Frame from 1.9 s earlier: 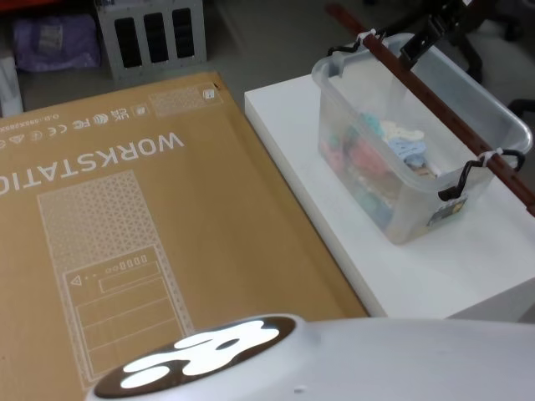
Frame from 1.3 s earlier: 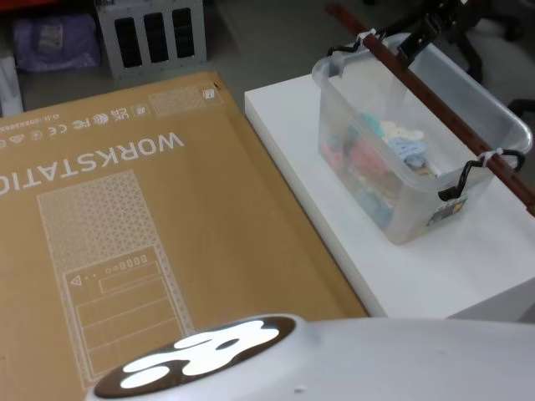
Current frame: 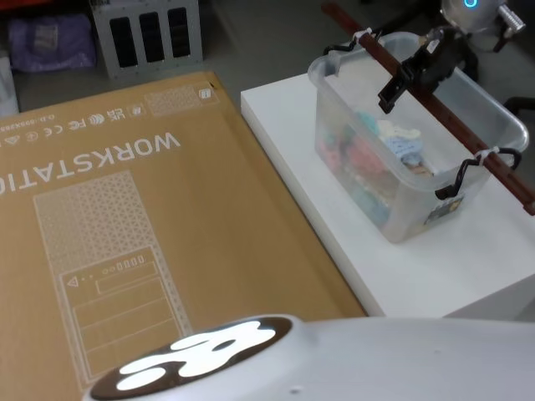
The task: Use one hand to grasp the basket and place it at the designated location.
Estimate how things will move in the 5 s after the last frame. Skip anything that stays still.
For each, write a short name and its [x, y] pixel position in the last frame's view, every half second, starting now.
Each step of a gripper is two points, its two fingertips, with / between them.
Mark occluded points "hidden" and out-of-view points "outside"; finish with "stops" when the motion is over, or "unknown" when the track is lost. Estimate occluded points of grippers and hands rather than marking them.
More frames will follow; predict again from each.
clear plastic basket with wooden handle: [415, 138] [415, 138] [415, 138] [414, 137] [414, 136] [413, 134] [412, 116] [411, 105] [404, 100] [369, 101] [319, 109]
black robot gripper: [385, 109]/[426, 90] [383, 114]/[424, 95] [384, 116]/[422, 98] [390, 112]/[418, 99] [396, 109]/[415, 99] [403, 105]/[412, 99] [407, 91]/[414, 86] [406, 80]/[413, 75] [400, 77]/[406, 71] [366, 72]/[370, 65] [317, 80]/[320, 73]

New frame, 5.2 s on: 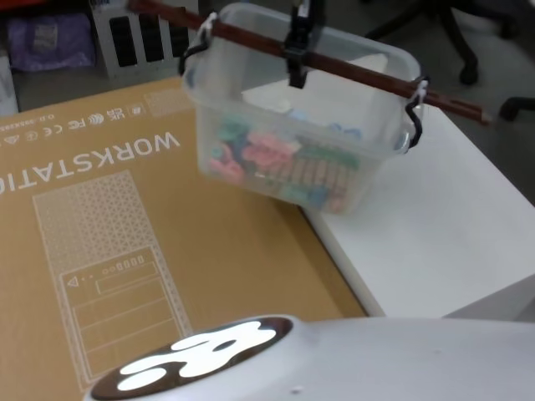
clear plastic basket with wooden handle: [298, 112] [252, 124] [234, 134] [215, 146] [193, 163] [183, 179] [191, 191] [191, 204] [195, 209] [198, 208] [200, 209]
black robot gripper: [297, 85]/[298, 78] [249, 98]/[250, 89] [226, 109]/[226, 100] [204, 122]/[203, 113] [184, 140]/[183, 131] [175, 158]/[173, 149] [181, 175]/[180, 166] [184, 187]/[182, 177] [188, 193]/[186, 184] [191, 197]/[189, 188] [192, 203]/[191, 194]

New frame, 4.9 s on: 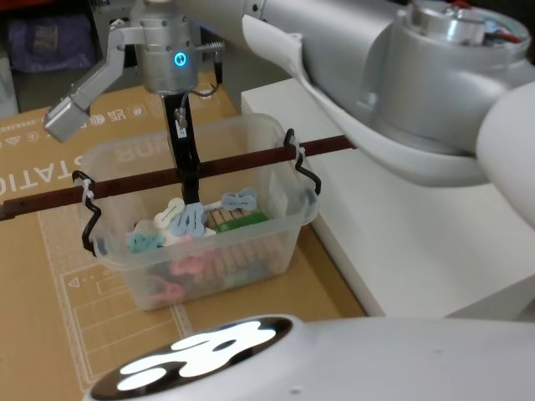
black robot gripper: [192, 203]/[191, 194] [192, 204]/[191, 195] [195, 210]/[189, 191] [197, 216]/[187, 188] [202, 220]/[188, 185] [218, 216]/[200, 182] [221, 211]/[202, 177] [219, 202]/[198, 166] [217, 199]/[197, 162] [211, 185]/[190, 147] [209, 166]/[187, 126]

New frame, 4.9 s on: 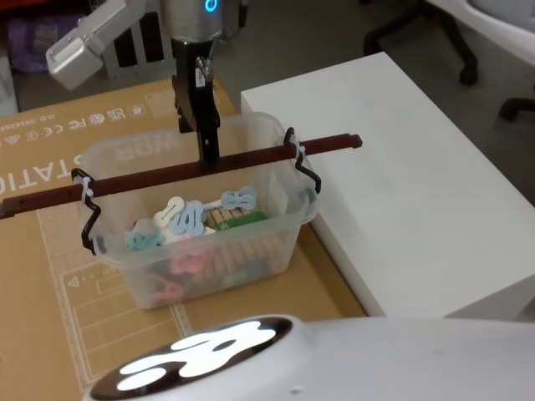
black robot gripper: [210, 170]/[187, 131] [207, 156]/[188, 111] [208, 153]/[190, 104] [218, 153]/[201, 105] [219, 163]/[203, 118] [208, 175]/[194, 134] [206, 187]/[193, 149] [206, 194]/[195, 158] [206, 198]/[196, 164] [206, 200]/[197, 171] [201, 195]/[197, 176]

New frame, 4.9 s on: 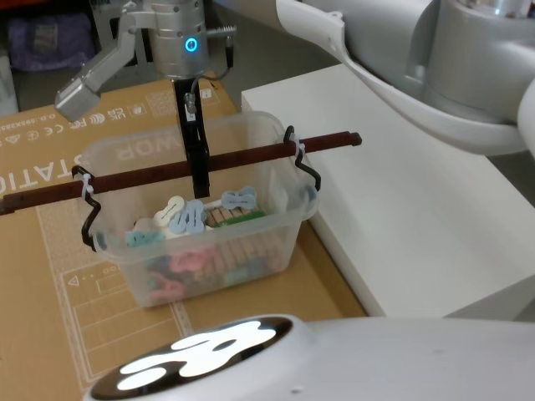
clear plastic basket with wooden handle: [200, 206] [198, 203] [197, 199] [198, 194] [201, 183] [203, 165] [211, 148] [236, 129] [269, 115] [300, 108] [330, 108]
black robot gripper: [201, 196]/[196, 176] [200, 187]/[197, 177] [199, 181]/[197, 172] [199, 175]/[197, 166] [202, 165]/[199, 156] [205, 145]/[201, 136] [211, 129]/[208, 121] [234, 109]/[233, 99] [270, 96]/[271, 87] [303, 88]/[305, 80] [331, 87]/[335, 79]

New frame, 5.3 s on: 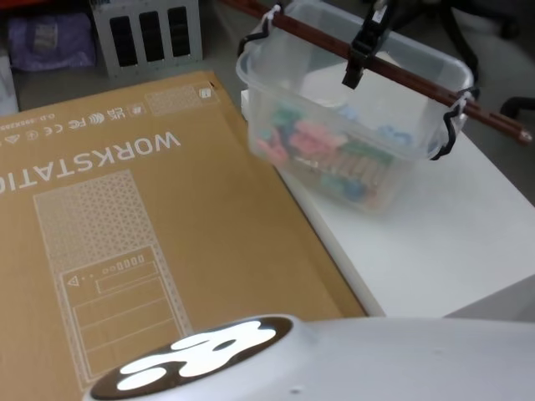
clear plastic basket with wooden handle: [349, 107] [368, 105] [385, 109] [405, 118] [408, 127] [406, 132] stops
black robot gripper: [349, 85]/[354, 78] [369, 83]/[375, 76] [384, 87]/[391, 81] [402, 95]/[409, 89] [402, 105]/[409, 99] [399, 108]/[406, 103] [396, 110]/[407, 105] [390, 112]/[408, 106] [385, 114]/[410, 107] [385, 114]/[415, 105] [386, 114]/[420, 102]

